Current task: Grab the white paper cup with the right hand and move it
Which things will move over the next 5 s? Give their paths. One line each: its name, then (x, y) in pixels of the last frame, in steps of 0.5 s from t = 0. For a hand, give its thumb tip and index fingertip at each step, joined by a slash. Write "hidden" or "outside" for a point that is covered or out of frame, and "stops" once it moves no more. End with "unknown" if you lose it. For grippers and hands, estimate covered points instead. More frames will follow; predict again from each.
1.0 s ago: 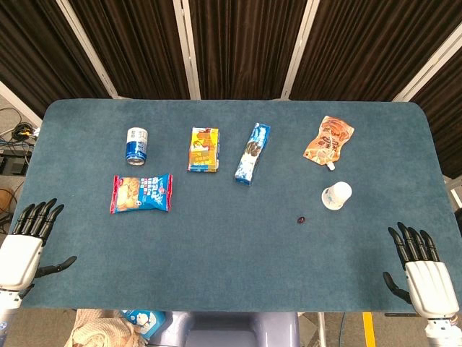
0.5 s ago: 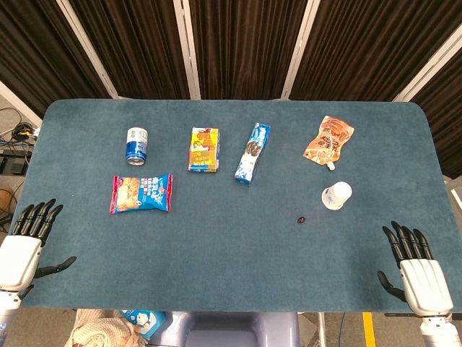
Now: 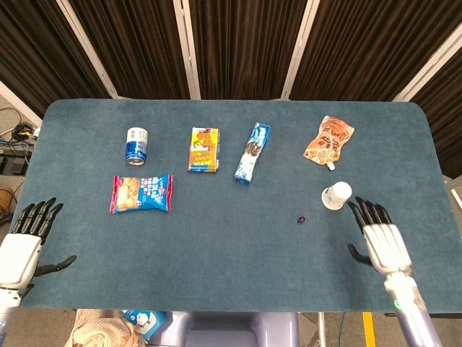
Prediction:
white paper cup: (336, 196) (336, 196) (337, 196) (337, 196) (339, 196) (334, 195) (298, 202) (297, 209) (302, 212) (307, 215) (309, 217)
right robot hand: (349, 245)/(349, 202) (333, 213)/(331, 172) (333, 203)/(331, 168) (338, 203)/(337, 176) (341, 202)/(341, 179) (339, 201)/(339, 179) (306, 208)/(301, 185) (302, 216)/(298, 193) (309, 218)/(303, 196) (314, 221)/(310, 198) (315, 227)/(307, 198)

